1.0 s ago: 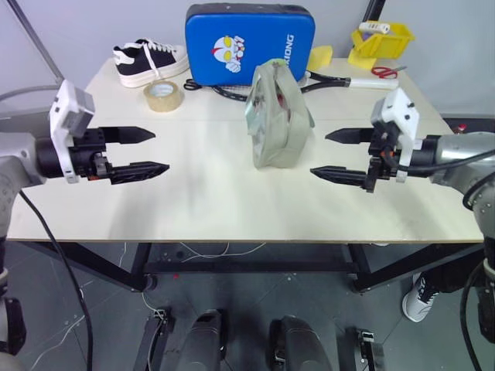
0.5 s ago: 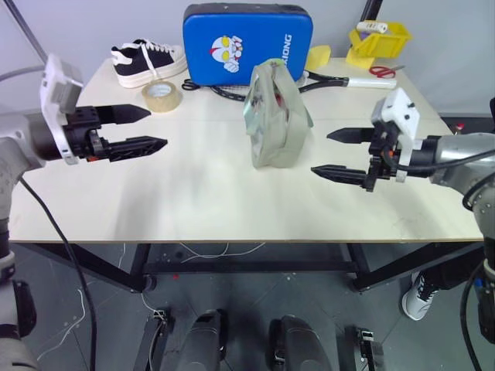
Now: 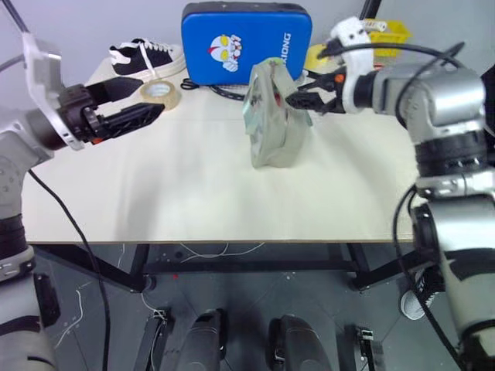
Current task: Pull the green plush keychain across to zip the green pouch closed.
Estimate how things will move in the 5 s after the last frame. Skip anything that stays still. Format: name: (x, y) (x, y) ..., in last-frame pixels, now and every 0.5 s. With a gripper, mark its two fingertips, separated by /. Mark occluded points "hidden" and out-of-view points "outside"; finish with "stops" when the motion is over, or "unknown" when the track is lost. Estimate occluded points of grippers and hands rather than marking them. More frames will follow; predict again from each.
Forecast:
green zippered pouch: (277, 116) (276, 115) (267, 127) (249, 157) (248, 164) (250, 165) (251, 165) stops
green plush keychain: (275, 65) (265, 66) (233, 88) (184, 136) (177, 148) (179, 149) (185, 149) (206, 143) (228, 138) (244, 138) (247, 138)
left gripper: (143, 82)/(165, 106) (146, 89)/(168, 114) (151, 92)/(172, 117) (158, 93)/(177, 119) (164, 109)/(180, 133) (171, 133)/(183, 155) (176, 151)/(184, 164) (180, 151)/(189, 166) (184, 151)/(193, 169) (189, 155)/(197, 162) (192, 153)/(200, 159)
right gripper: (296, 89)/(285, 100) (270, 97)/(263, 105) (262, 111)/(257, 119) (271, 138)/(265, 149) (283, 148)/(277, 159) (299, 151)/(293, 162) (308, 153)/(301, 163) (308, 151)/(300, 161) (307, 149)/(299, 159) (308, 150)/(301, 160) (261, 110)/(256, 151)

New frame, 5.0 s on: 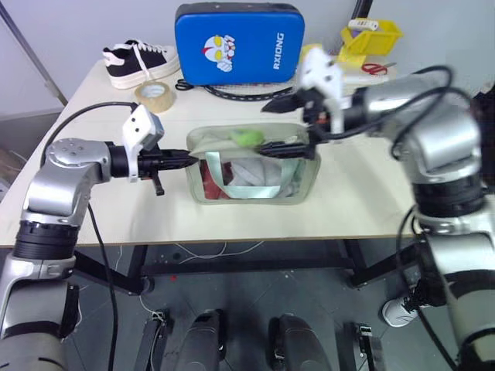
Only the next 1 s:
green plush keychain: (247, 138) (258, 122) (358, 141)
right gripper: (261, 110)/(256, 151) (267, 115)/(261, 126) (364, 142)/(363, 151)

